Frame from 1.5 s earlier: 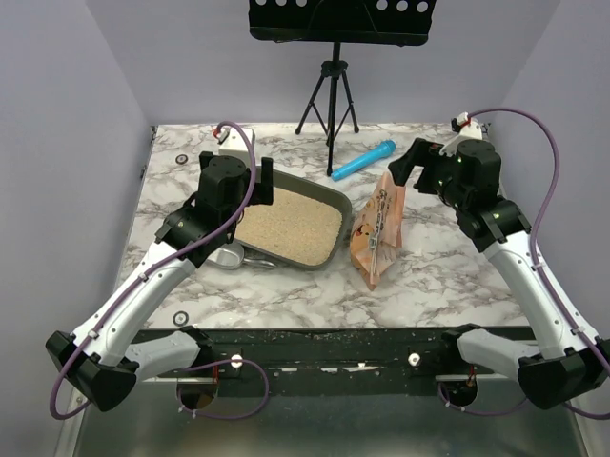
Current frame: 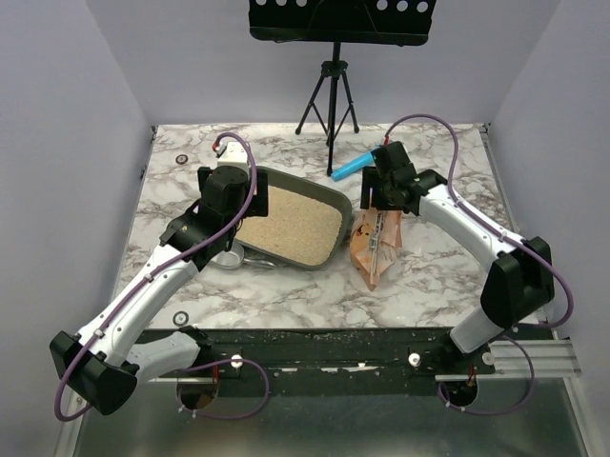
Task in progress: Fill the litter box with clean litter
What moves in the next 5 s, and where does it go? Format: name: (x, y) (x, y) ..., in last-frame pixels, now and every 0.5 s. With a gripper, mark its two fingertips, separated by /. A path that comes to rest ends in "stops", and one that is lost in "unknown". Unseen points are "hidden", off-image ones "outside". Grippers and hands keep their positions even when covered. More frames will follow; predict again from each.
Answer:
grey litter box: (289, 217) (289, 217) (289, 217) (289, 217) (289, 217) (288, 216) (284, 207) (281, 200) stops
orange litter bag: (376, 238) (378, 241) (379, 244) (377, 256) (361, 275) (333, 293) (325, 277) (312, 260) (309, 255) stops
long thin bag clip: (376, 231) (379, 235) (382, 238) (389, 255) (396, 278) (368, 290) (347, 269) (329, 252) (323, 249) stops
robot's left gripper: (224, 190)/(259, 193) (224, 191)/(260, 193) (223, 192)/(259, 194) (222, 191)/(258, 193) (216, 190)/(253, 191) (211, 189)/(248, 189) (208, 189)/(245, 188) (205, 189)/(242, 187) (205, 189)/(242, 187) (208, 189)/(245, 187) (210, 190)/(246, 188)
robot's right gripper: (365, 203)/(389, 204) (374, 195)/(387, 195) (383, 197)/(383, 197) (381, 216)/(381, 216) (353, 255)/(353, 255) (323, 270)/(323, 270) (310, 245)/(310, 245) (289, 229)/(289, 229) (308, 230)/(314, 209) (329, 262)/(338, 239) (324, 260)/(333, 243)

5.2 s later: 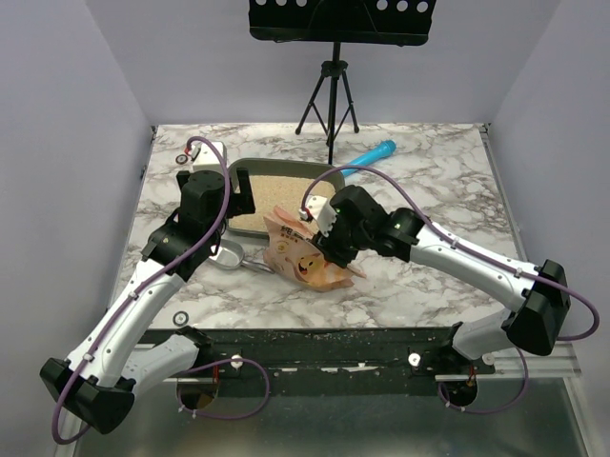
long thin bag clip: (322, 248) (346, 239) (379, 228) (417, 216) (408, 224) stops
metal scoop: (237, 258) (237, 258) (237, 258) (237, 258) (237, 258) (237, 258) (235, 257) (230, 256) (228, 257) (226, 261) (220, 250)
robot's left gripper: (210, 190)/(246, 188) (211, 190)/(247, 188) (211, 190)/(247, 188) (211, 191)/(247, 190) (213, 192)/(248, 190) (208, 193)/(244, 190) (161, 201)/(194, 188) (160, 227)/(191, 211) (139, 235)/(169, 212) stops
robot's right gripper: (326, 258)/(333, 245) (342, 247)/(342, 247) (390, 200)/(390, 200) (418, 203)/(418, 203) (402, 212)/(420, 212) (340, 196)/(359, 184) (276, 248)/(282, 226) (250, 269)/(253, 248) (251, 277)/(255, 256) (259, 276)/(260, 266) (259, 270)/(260, 265)

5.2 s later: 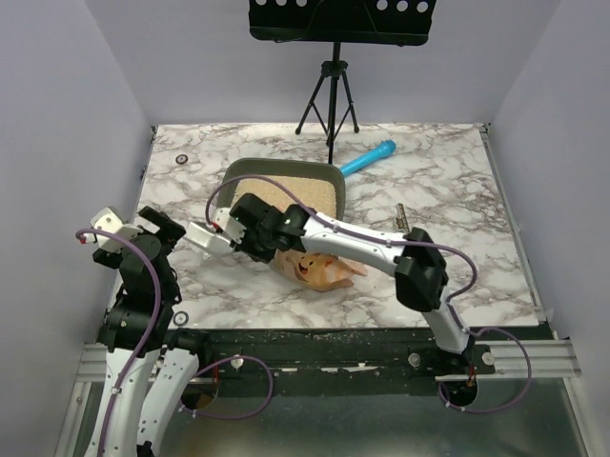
metal scoop: (217, 243) (311, 187) (396, 143) (429, 177) (430, 187) stops
robot's left gripper: (132, 238)/(161, 212) (132, 238)/(159, 213) (153, 228)/(183, 208) (188, 220)/(218, 208) (205, 222)/(235, 213) (213, 217)/(241, 209) (242, 193)/(267, 188) (270, 203)/(289, 200) (284, 222)/(299, 222) (294, 217)/(296, 218) (274, 207)/(290, 211)
robot's right gripper: (256, 256)/(258, 251) (288, 188)/(292, 184) (406, 180)/(411, 180) (426, 201)/(431, 201) (425, 210)/(430, 211) (417, 203)/(435, 207) (372, 191)/(392, 190) (361, 220)/(380, 217) (361, 222)/(380, 218) (351, 228)/(367, 222) (333, 233)/(350, 227)

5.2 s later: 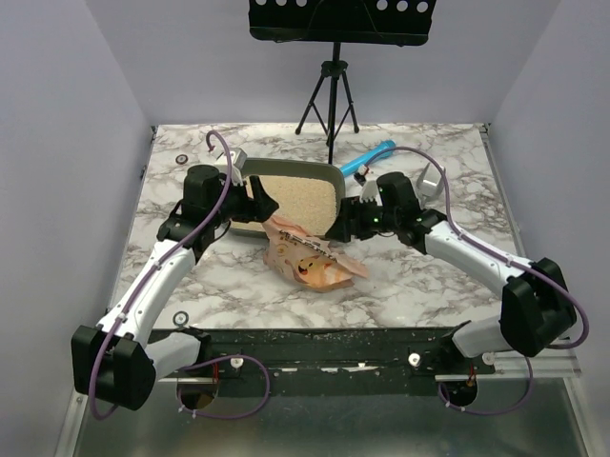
robot's left gripper: (258, 202)/(278, 204) (248, 202)/(270, 203) (247, 203)/(269, 204) (250, 205)/(272, 206) (263, 220)/(280, 214) (278, 217)/(289, 211) (292, 208)/(292, 208) (288, 211)/(288, 211) (286, 217)/(286, 217) (280, 193)/(288, 203) (285, 197)/(295, 216)
robot's right gripper: (326, 235)/(343, 231) (305, 237)/(320, 238) (301, 233)/(303, 234) (308, 225)/(322, 225) (316, 232)/(331, 231) (316, 232)/(331, 231) (324, 230)/(341, 227) (329, 220)/(349, 211) (317, 230)/(324, 223) (325, 232)/(325, 232) (324, 247)/(324, 247)

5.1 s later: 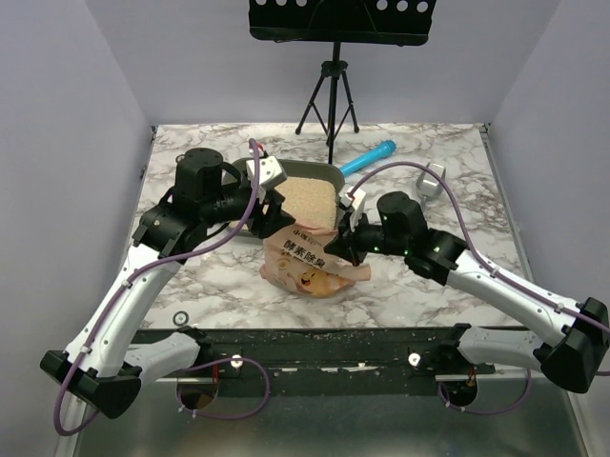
orange litter bag: (310, 259) (311, 265) (312, 268) (308, 270) (304, 272) (302, 274) (303, 276) (303, 277) (303, 277) (303, 275) (294, 265)
robot's left gripper: (285, 199)/(295, 218) (300, 212)/(305, 235) (310, 229)/(314, 250) (311, 251)/(311, 252) (291, 250)/(291, 250) (273, 253)/(273, 253) (271, 257)/(271, 257) (272, 257)/(272, 257) (273, 256)/(273, 256) (274, 257)/(274, 257) (277, 241)/(277, 241)
robot's right gripper: (325, 249)/(325, 249) (324, 263)/(324, 263) (324, 263)/(324, 263) (327, 265)/(327, 265) (329, 261)/(337, 245) (327, 246)/(337, 228) (323, 239)/(323, 239) (322, 262)/(322, 262) (316, 272)/(316, 272) (311, 280)/(311, 274) (301, 260)/(310, 242)

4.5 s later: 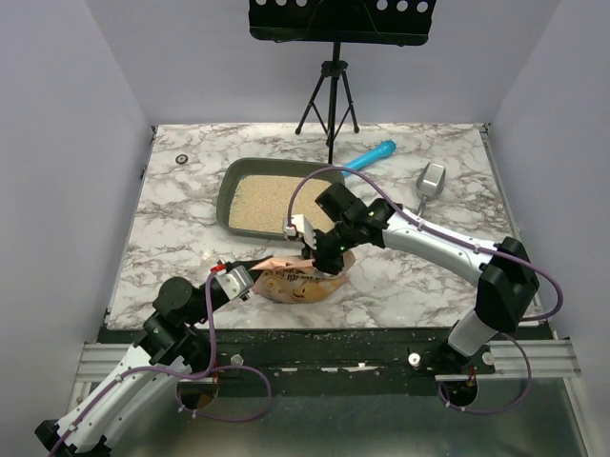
orange litter bag: (303, 276) (295, 266) (287, 256) (289, 258) (290, 257) (290, 254) stops
metal scoop: (430, 187) (430, 187) (430, 187) (430, 187) (430, 187) (430, 187) (430, 187) (429, 187) (416, 183) (372, 165) (330, 207)
robot's left gripper: (274, 257)/(274, 257) (277, 243)/(277, 243) (271, 225)/(271, 225) (263, 233)/(267, 239) (260, 226)/(269, 237) (249, 224)/(260, 235) (237, 221)/(252, 233) (236, 220)/(252, 233) (233, 212)/(249, 223) (224, 168)/(243, 179) (269, 171)/(282, 181)
robot's right gripper: (311, 280)/(311, 275) (301, 261)/(309, 243) (292, 248)/(304, 230) (292, 247)/(305, 230) (328, 207)/(354, 191) (400, 185)/(426, 193) (411, 199)/(434, 207) (413, 203)/(425, 208) (419, 208)/(420, 209) (373, 196)/(376, 195) (368, 236)/(370, 233)

